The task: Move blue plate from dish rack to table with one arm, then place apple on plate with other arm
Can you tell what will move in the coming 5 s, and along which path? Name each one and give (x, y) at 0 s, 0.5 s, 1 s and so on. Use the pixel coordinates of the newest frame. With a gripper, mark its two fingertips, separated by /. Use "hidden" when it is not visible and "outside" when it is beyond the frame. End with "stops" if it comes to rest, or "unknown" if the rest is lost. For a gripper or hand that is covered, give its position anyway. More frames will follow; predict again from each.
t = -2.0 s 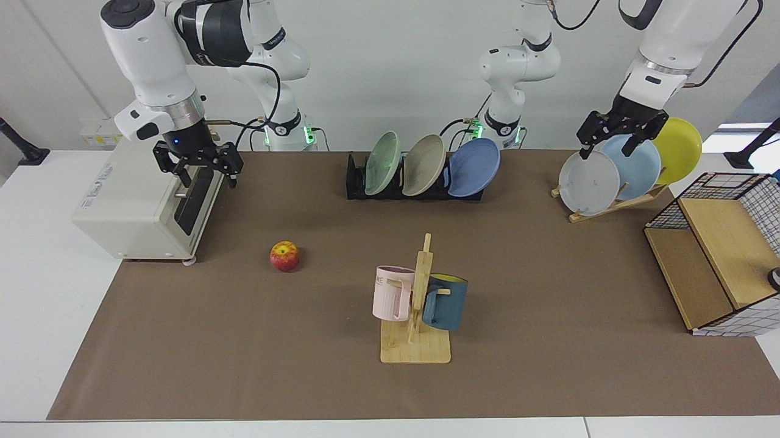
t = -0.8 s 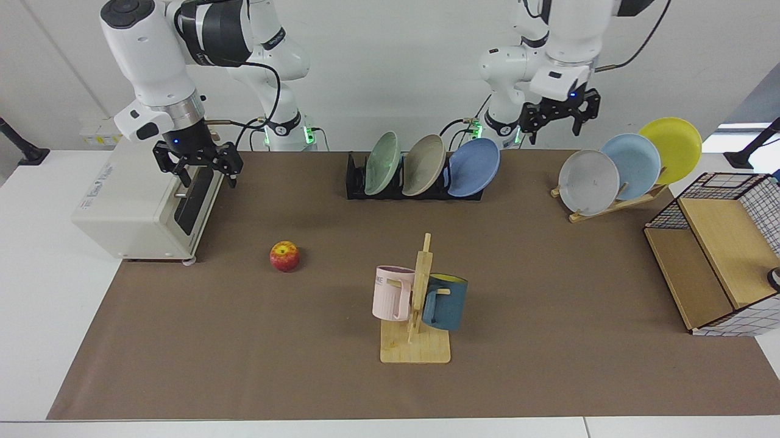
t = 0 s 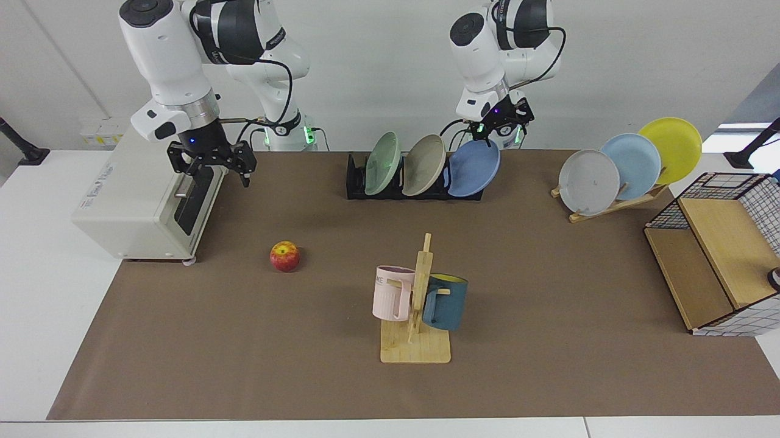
blue plate: (472, 168) (472, 168) (472, 168) (472, 168) (472, 168) (472, 168) (489, 167) (521, 188) (501, 207) (449, 222) (431, 231)
red apple: (284, 255) (284, 255) (284, 255) (284, 255) (284, 255) (284, 257) (282, 258) (269, 232) (265, 224) stops
robot's left gripper: (491, 144)/(523, 133) (478, 153)/(507, 141) (484, 156)/(514, 145) (488, 159)/(509, 152) (488, 161)/(505, 156) (497, 159)/(499, 159) (511, 151)/(514, 150) (555, 165)/(558, 164) (538, 197)/(540, 196) (481, 214)/(483, 214) (462, 223)/(464, 223)
robot's right gripper: (202, 185)/(245, 185) (215, 219)/(257, 218) (254, 261)/(292, 260) (267, 265)/(301, 265) (268, 261)/(301, 261) (275, 261)/(303, 262) (275, 265)/(300, 266) (259, 237)/(286, 238) (257, 229)/(284, 230) stops

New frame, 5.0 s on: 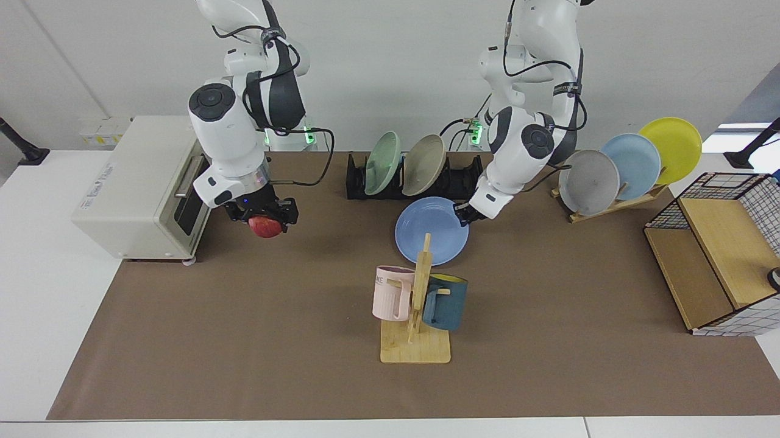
blue plate: (431, 231) (418, 231) stops
red apple: (264, 224) (264, 224) (265, 224) (270, 223) (306, 214) (370, 191) (403, 202) (413, 226) (416, 238) (413, 229) (410, 226)
robot's left gripper: (462, 223)/(464, 223) (448, 224)/(450, 224) (441, 224)/(450, 224) (449, 219)/(479, 219) (521, 193)/(557, 189) (557, 176)/(595, 173) (571, 174)/(609, 169) (574, 172)/(612, 168) (577, 167)/(616, 162) stops
robot's right gripper: (257, 229)/(285, 230) (258, 229)/(285, 230) (258, 229)/(285, 230) (261, 228)/(288, 230) (291, 221)/(318, 224) (361, 197)/(387, 200) (395, 212)/(419, 214) (403, 235)/(426, 237) (401, 232)/(432, 234) (342, 235)/(378, 237) (245, 249)/(283, 251)

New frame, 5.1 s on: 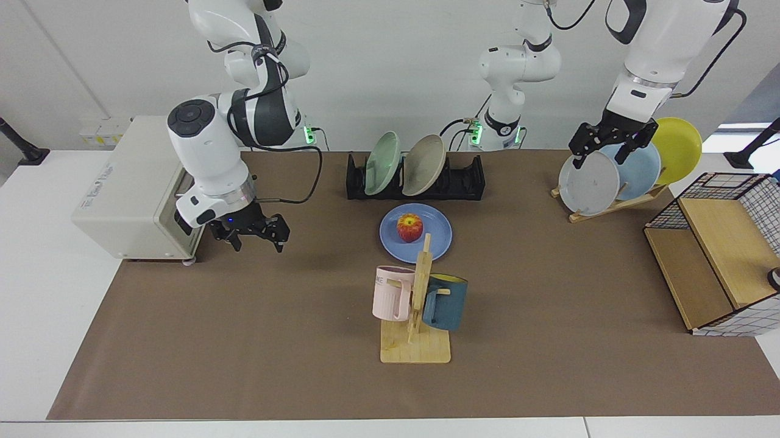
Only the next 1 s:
robot's right gripper: (241, 248)/(279, 249) (221, 202)/(262, 201) (188, 189)/(231, 186)

